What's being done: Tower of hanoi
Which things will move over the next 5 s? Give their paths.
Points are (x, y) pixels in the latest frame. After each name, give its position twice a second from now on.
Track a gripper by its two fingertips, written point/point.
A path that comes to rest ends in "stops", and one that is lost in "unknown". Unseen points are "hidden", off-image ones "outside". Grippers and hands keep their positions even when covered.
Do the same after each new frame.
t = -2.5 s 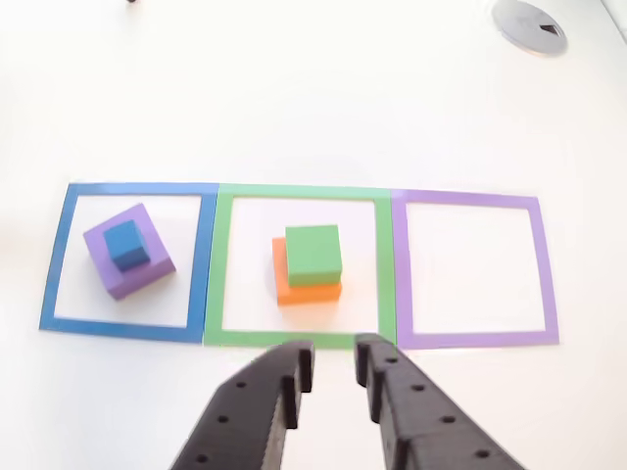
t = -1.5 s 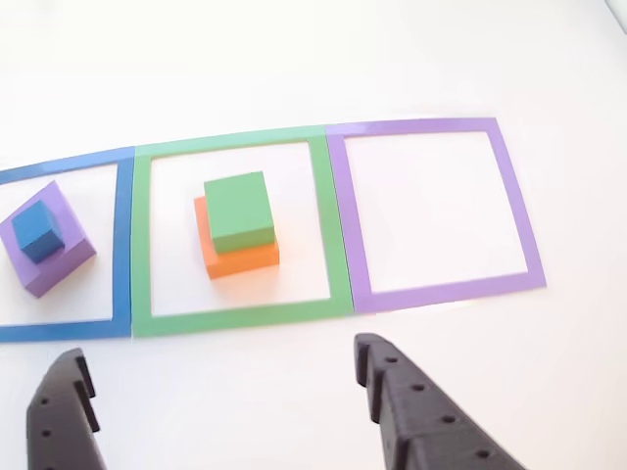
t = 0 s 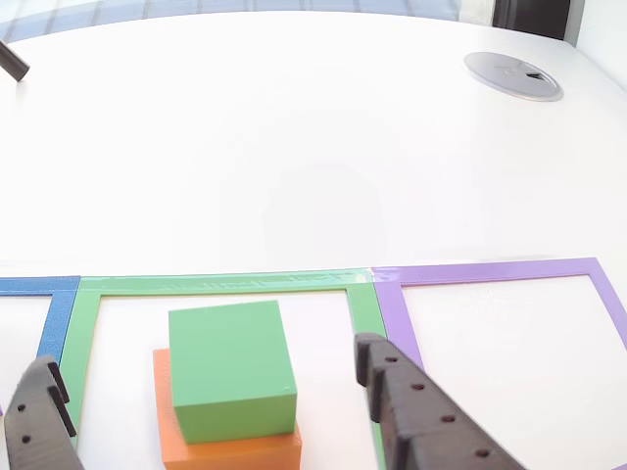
green cube: (233, 372) (238, 376) (253, 377) (268, 369) (278, 362) (286, 359) stops
small blue cube: hidden hidden hidden hidden hidden hidden hidden (0, 362) (13, 304) hidden hidden
orange block: (227, 415) (231, 419) (244, 420) (257, 413) (266, 407) (273, 404) (276, 407) (272, 403) (200, 294) (134, 321) (73, 389)
black robot gripper: (47, 359)/(364, 339) (47, 359)/(364, 339) (47, 359)/(364, 339) (59, 356)/(364, 339) (118, 349)/(364, 339) (205, 339)/(364, 339) stops

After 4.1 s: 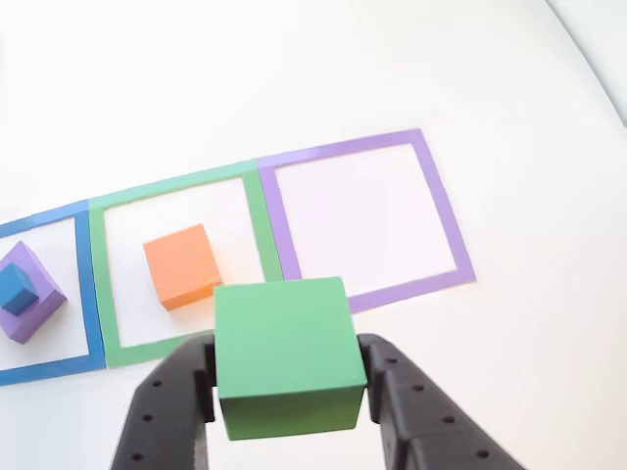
green cube: (288, 358) (288, 358) (288, 358) (288, 358) (288, 358) (288, 358) (284, 366) (282, 401) (340, 353) (437, 273) (526, 303)
small blue cube: (16, 289) hidden hidden hidden hidden hidden hidden hidden hidden (28, 295) (148, 237)
orange block: (182, 267) (121, 335) (61, 402) (0, 468) (0, 468) hidden hidden (0, 468) (86, 395) (224, 291) (345, 278)
black robot gripper: (209, 339)/(365, 339) (209, 339)/(365, 339) (209, 339)/(365, 339) (209, 339)/(365, 339) (209, 339)/(365, 339) (209, 339)/(365, 339) (204, 339)/(364, 339) (209, 339)/(364, 339) (251, 340)/(364, 339) (303, 343)/(364, 339) (303, 343)/(364, 339)

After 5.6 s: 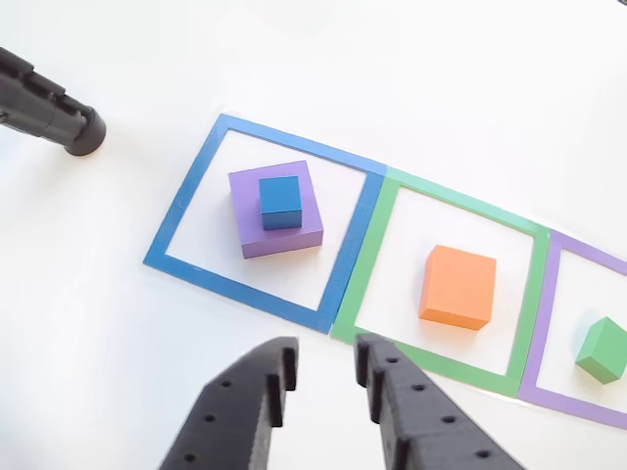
green cube: (604, 351) hidden hidden hidden hidden hidden hidden hidden hidden (417, 341) (370, 322)
small blue cube: (280, 203) (272, 181) (268, 264) (265, 347) (281, 364) (293, 367) (303, 360) stops
orange block: (458, 287) (529, 307) (566, 389) (602, 468) (620, 468) (625, 468) (625, 468) hidden hidden (256, 351) (209, 346)
black robot gripper: (290, 342)/(364, 339) (105, 348)/(364, 339) (78, 353)/(364, 339) (52, 358)/(364, 339) (67, 355)/(364, 339) (125, 349)/(365, 339) (212, 342)/(367, 339) (247, 339)/(367, 339) stops

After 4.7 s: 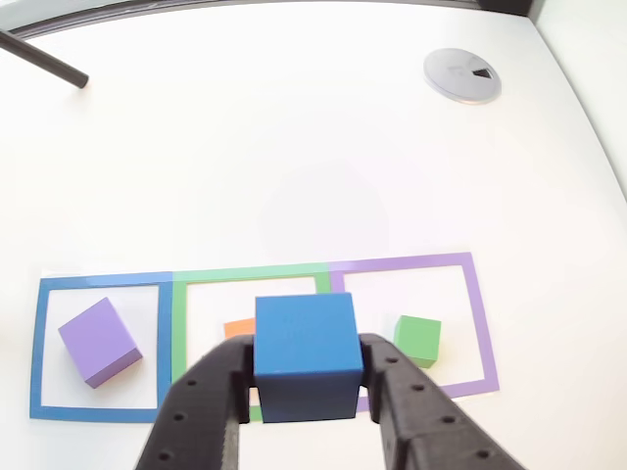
green cube: (417, 341) (338, 309) (310, 286) (312, 292) (314, 298) (304, 330) (287, 380) (270, 429) (298, 423) (300, 413) (299, 412)
orange block: (256, 351) (177, 344) (152, 332) (145, 341) (138, 350) (104, 380) (52, 425) (0, 468) (0, 468) hidden hidden
black robot gripper: (247, 339)/(367, 339) (247, 339)/(367, 339) (247, 339)/(367, 339) (247, 339)/(367, 339) (247, 339)/(367, 339) (247, 339)/(367, 339) (247, 339)/(367, 339) (247, 339)/(367, 339) (247, 339)/(367, 339) (247, 339)/(367, 339) (234, 339)/(366, 339)

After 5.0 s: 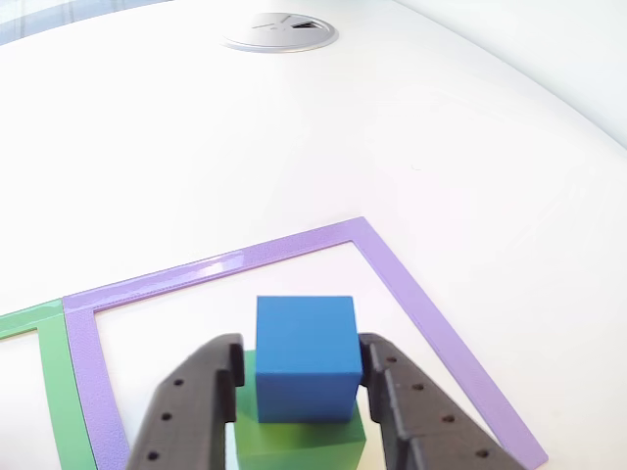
green cube: (299, 412) (322, 365) (344, 319) (403, 326) (470, 346) (538, 366) (532, 368) (593, 360) (624, 348) (625, 346) (592, 376)
small blue cube: (308, 359) (330, 329) (352, 298) (416, 304) (491, 320) (566, 336) (563, 326) (625, 309) (625, 297) hidden hidden
orange block: hidden hidden (150, 352) (180, 360) (219, 369) (257, 378) (187, 396) (191, 389) (220, 372) (272, 366) (272, 366)
black robot gripper: (234, 339)/(366, 339) (259, 340)/(366, 339) (283, 341)/(365, 339) (211, 350)/(364, 339) (114, 359)/(364, 339) (17, 369)/(364, 339) (13, 370)/(364, 339) (13, 370)/(364, 339) (51, 362)/(365, 339) (168, 341)/(369, 339) (168, 341)/(369, 339)

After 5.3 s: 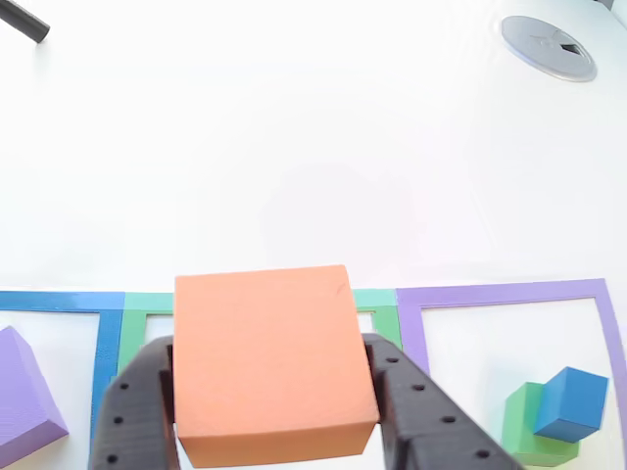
green cube: (540, 425) (535, 392) (538, 374) (585, 443) hidden hidden hidden hidden hidden hidden hidden
small blue cube: (571, 404) (560, 377) (556, 364) (606, 435) hidden hidden hidden hidden hidden hidden hidden
orange block: (272, 366) (272, 366) (272, 366) (272, 366) (272, 366) (272, 366) (272, 366) (272, 366) (272, 366) (241, 399) (216, 425)
black robot gripper: (168, 341)/(369, 339) (168, 341)/(369, 339) (168, 341)/(369, 339) (168, 341)/(369, 339) (168, 341)/(369, 339) (168, 341)/(369, 339) (168, 341)/(369, 339) (168, 341)/(369, 339) (168, 341)/(369, 339) (178, 340)/(367, 339) (186, 340)/(364, 339)

